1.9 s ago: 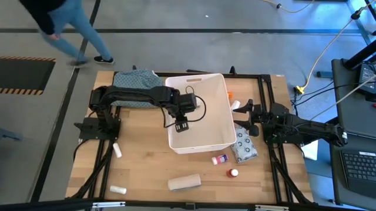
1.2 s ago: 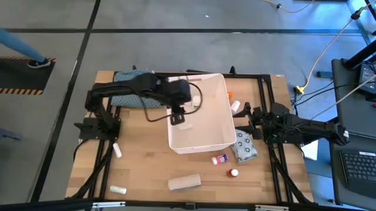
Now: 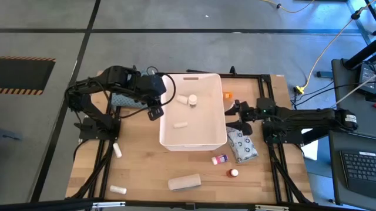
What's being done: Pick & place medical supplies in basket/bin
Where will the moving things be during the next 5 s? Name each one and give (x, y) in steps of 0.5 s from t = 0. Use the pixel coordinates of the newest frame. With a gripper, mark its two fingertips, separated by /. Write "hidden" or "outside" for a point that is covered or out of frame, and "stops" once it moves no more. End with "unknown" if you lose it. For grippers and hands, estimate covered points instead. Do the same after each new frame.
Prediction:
robot's left gripper: (159, 99)/(162, 105) (157, 117)/(160, 123) (138, 140)/(142, 144) (118, 145)/(123, 148) (117, 145)/(122, 149) (115, 146)/(122, 150) (120, 145)/(129, 148) (115, 151)/(123, 152) (112, 150)/(120, 150) (115, 150)/(120, 150) (120, 141)/(122, 141)

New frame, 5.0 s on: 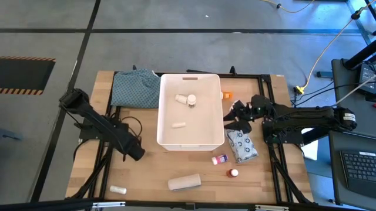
robot's left gripper: (120, 141)/(122, 141) (145, 104)/(147, 105) (178, 95)/(179, 97) (188, 113)/(188, 115) (182, 119)/(184, 122) (182, 116)/(184, 121) (190, 108)/(191, 114) (185, 104)/(186, 111) (183, 100)/(184, 107) stops
robot's right gripper: (223, 127)/(221, 121) (223, 123)/(223, 118) (223, 118)/(225, 114) (235, 105)/(241, 100) (237, 106)/(242, 99) (233, 101)/(239, 95) (231, 99)/(238, 94) (226, 97)/(229, 87) (224, 99)/(224, 89) (224, 100)/(223, 90) (224, 101)/(223, 92)

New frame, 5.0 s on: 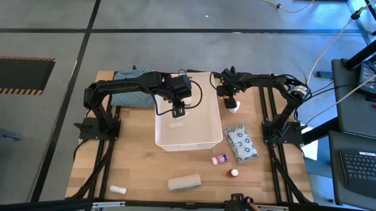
orange pill bottle with white cap: hidden hidden hidden (226, 69) (209, 78) (200, 89) (198, 93) (196, 98) stops
robot's left gripper: (183, 98)/(184, 105) (183, 98)/(184, 105) (181, 98)/(182, 105) (171, 93)/(173, 100) (164, 95)/(167, 102) (174, 87)/(176, 94) (184, 93)/(185, 102) (191, 93)/(192, 103) (194, 94)/(195, 103) stops
robot's right gripper: (224, 101)/(223, 92) (225, 100)/(224, 95) (227, 97)/(228, 92) (223, 72)/(224, 66) (205, 84)/(203, 77) (196, 96)/(195, 89) (195, 101)/(194, 94) stops

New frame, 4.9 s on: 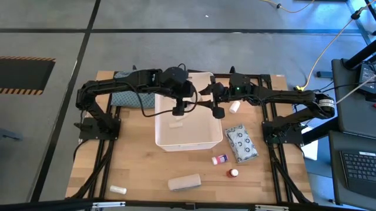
orange pill bottle with white cap: (196, 98) (196, 99) (196, 99) (196, 99) (196, 100) (194, 100) (191, 100) (188, 101) (193, 101) (198, 101) hidden
robot's right gripper: (195, 103)/(195, 96) (195, 103)/(195, 96) (195, 103)/(195, 96) (195, 103)/(195, 96) (195, 103)/(194, 95) (195, 103)/(195, 96) (195, 106)/(194, 94) (199, 110)/(198, 95) (215, 91)/(217, 74) (218, 96)/(220, 80) (219, 96)/(221, 81)

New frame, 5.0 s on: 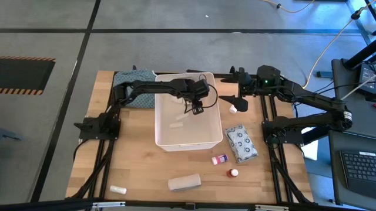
robot's left gripper: (198, 97)/(200, 103) (198, 97)/(200, 104) (198, 95)/(200, 102) (200, 79)/(203, 88) (194, 79)/(196, 89) (189, 84)/(191, 94) stops
robot's right gripper: (219, 96)/(221, 81) (223, 103)/(222, 88) (227, 87)/(236, 81) (233, 88)/(246, 89) (233, 99)/(246, 98) (231, 100)/(244, 102) (230, 99)/(241, 103) (234, 99)/(245, 105) (233, 102)/(244, 108) (234, 103)/(243, 108) (233, 104)/(240, 108)

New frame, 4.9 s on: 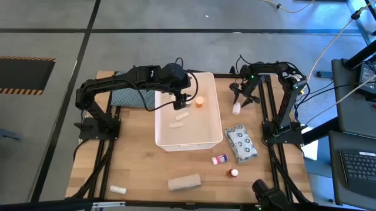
white pill bottle: (236, 108) (236, 108) (236, 106) (234, 83) (218, 70) (191, 82) (176, 97) (170, 105) (167, 107) stops
robot's left gripper: (189, 86)/(191, 95) (189, 86)/(191, 95) (189, 86)/(191, 95) (189, 85)/(190, 95) (188, 85)/(190, 94) (175, 78)/(179, 88) (172, 78)/(176, 88) (172, 79)/(175, 89) stops
robot's right gripper: (233, 104)/(240, 108) (233, 104)/(238, 106) (234, 103)/(239, 105) (234, 80)/(237, 81) (221, 61)/(223, 57) (187, 82)/(188, 76) (174, 100)/(174, 95) (174, 107)/(174, 102) (174, 107)/(175, 101) (174, 106)/(176, 96) (191, 102)/(192, 91)

